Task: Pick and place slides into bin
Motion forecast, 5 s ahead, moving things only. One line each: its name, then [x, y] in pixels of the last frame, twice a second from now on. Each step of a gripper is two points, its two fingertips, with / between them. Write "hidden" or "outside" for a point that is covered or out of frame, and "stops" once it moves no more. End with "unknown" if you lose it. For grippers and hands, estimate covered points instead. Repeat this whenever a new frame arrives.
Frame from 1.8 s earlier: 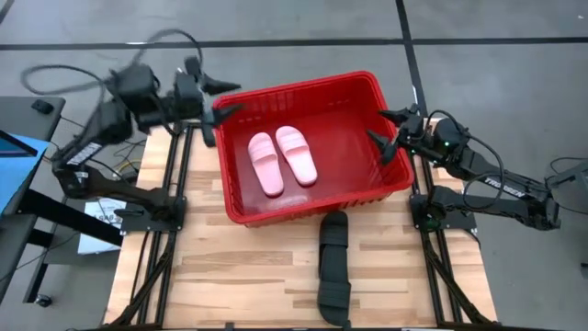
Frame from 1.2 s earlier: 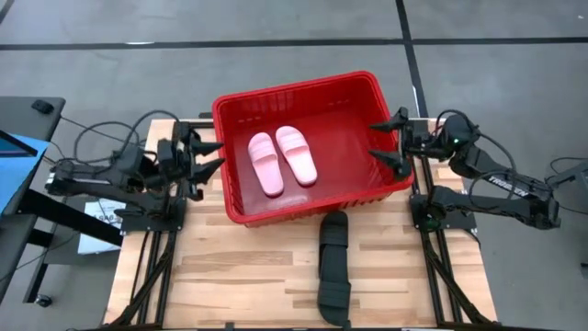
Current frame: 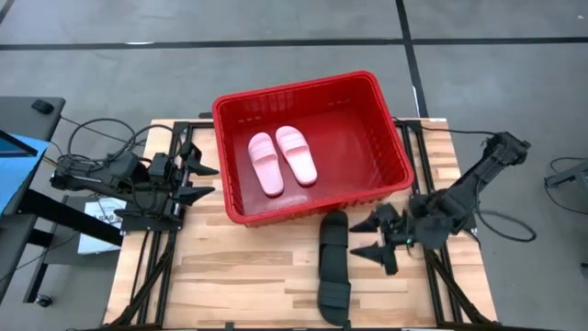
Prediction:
robot's right gripper: [350, 251]/[349, 231] [330, 271]/[328, 253] [334, 276]/[331, 257] [352, 293]/[351, 280] [354, 301]/[353, 286] [345, 295]/[344, 281] [347, 295]/[345, 280] [345, 292]/[344, 278] [340, 302]/[339, 288] [344, 300]/[344, 299] [340, 305]/[340, 304]

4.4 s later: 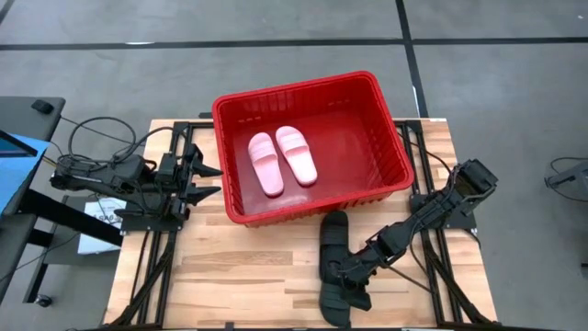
black slide sandal: [334, 291] [334, 292] [329, 291] [330, 258] [340, 165] [361, 120] [368, 104] [365, 107] [363, 109] [362, 110] [357, 117]
robot's left gripper: [224, 173]/[221, 187] [224, 173]/[221, 187] [224, 173]/[221, 187] [224, 176]/[220, 189] [225, 175]/[222, 189] [229, 176]/[226, 189] [227, 167]/[226, 180] [216, 134]/[217, 147] [250, 124]/[257, 138] [273, 116]/[279, 131] [302, 115]/[308, 132]
robot's right gripper: [343, 300]/[342, 297] [341, 302]/[341, 302] [336, 309]/[336, 309] [333, 280]/[333, 280] [351, 172]/[351, 172] [377, 112]/[377, 112] [362, 100]/[362, 100] [362, 107]/[362, 107] [362, 112]/[362, 112] [362, 113]/[362, 113] [357, 121]/[357, 121]

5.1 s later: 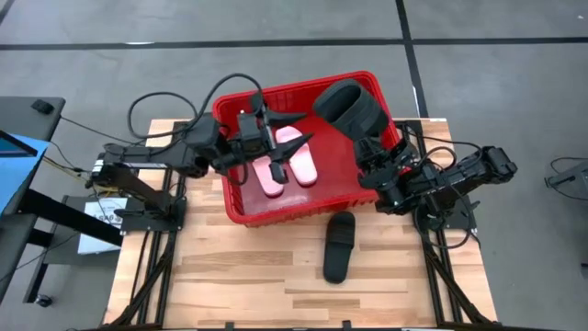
black slide sandal: [356, 119] [356, 120] [350, 123] [351, 124] [351, 125] [340, 118] [304, 99] [298, 122] [299, 125] [299, 131] [301, 139]
robot's left gripper: [307, 115]/[313, 132] [316, 110]/[322, 128] [314, 101]/[321, 118] [316, 107]/[318, 111] [316, 107]/[317, 109] [312, 102]/[313, 104] [280, 90]/[281, 92] [281, 106]/[282, 109] [282, 108]/[282, 110] [283, 115]/[284, 117] [290, 128]/[291, 130]
robot's right gripper: [355, 123]/[355, 123] [351, 126]/[351, 126] [347, 131]/[347, 131] [346, 132]/[346, 132] [346, 133]/[346, 130] [344, 142]/[345, 129] [342, 156]/[352, 141] [348, 143]/[363, 129] [381, 117]/[385, 107] [343, 125]/[344, 118] [321, 144]/[320, 137]

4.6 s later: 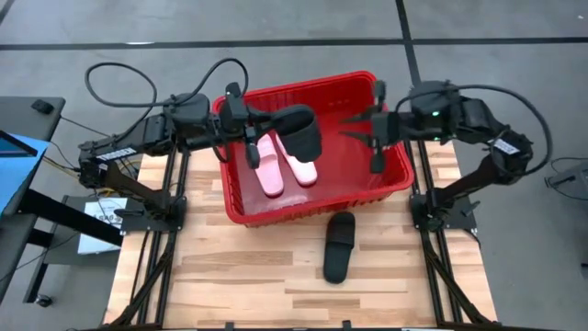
black slide sandal: [299, 132] [302, 141] [304, 146] [303, 145] [302, 145] [301, 143] [298, 140] [301, 137] [312, 133] [329, 128] [349, 122]
robot's left gripper: [282, 116]/[282, 118] [292, 129]/[292, 131] [295, 131]/[296, 133] [294, 133]/[295, 135] [293, 130]/[294, 132] [293, 130]/[294, 132] [293, 128]/[294, 130] [293, 125]/[295, 131] [278, 112]/[284, 126] [260, 116]/[267, 131] [262, 122]/[269, 138]
robot's right gripper: [338, 132]/[338, 125] [320, 141]/[319, 135] [308, 135]/[307, 128] [308, 125]/[308, 118] [311, 129]/[311, 122] [310, 131]/[310, 114] [300, 125]/[299, 113] [302, 122]/[301, 120] [309, 117]/[309, 116] [333, 105]/[333, 104] [352, 97]/[352, 96]

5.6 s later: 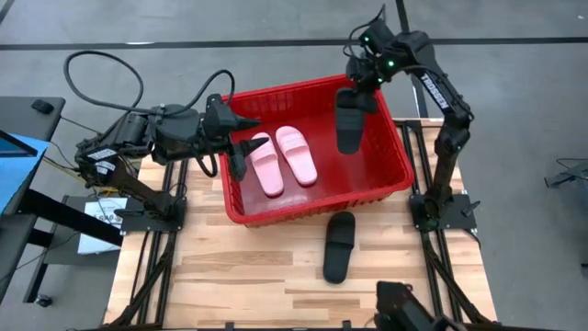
black slide sandal: [349, 120] [356, 131] [363, 142] [364, 150] [361, 147] [362, 151] [363, 152] [362, 150] [361, 150] stops
robot's right gripper: [350, 96]/[350, 95] [353, 93]/[353, 92] [366, 121]/[366, 120] [359, 125]/[359, 124] [355, 122]/[355, 121] [357, 129]/[357, 128] [357, 126]/[357, 124] [355, 125]/[355, 122] [355, 124]/[356, 118] stops

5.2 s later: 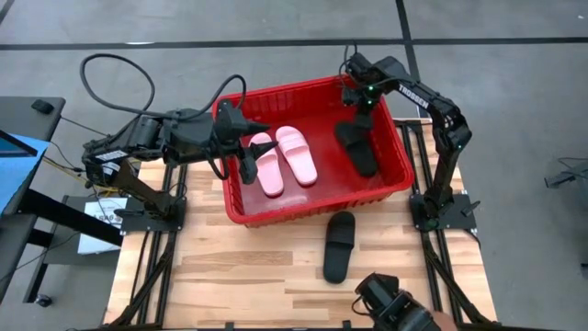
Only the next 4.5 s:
robot's left gripper: [272, 128]/[278, 143] [271, 129]/[277, 144] [272, 130]/[278, 145] [268, 133]/[274, 149] [257, 145]/[260, 163] [250, 158]/[251, 177] [248, 161]/[249, 180] [232, 145]/[233, 164] [195, 120]/[198, 138] [200, 127]/[203, 145]
robot's right gripper: [356, 122]/[357, 113] [356, 120]/[357, 108] [366, 156]/[367, 142] [365, 216]/[367, 201] [355, 248]/[359, 233] [344, 265]/[348, 252] [337, 255]/[340, 244] [335, 247]/[338, 236] [339, 249]/[342, 238] [336, 254]/[338, 243]

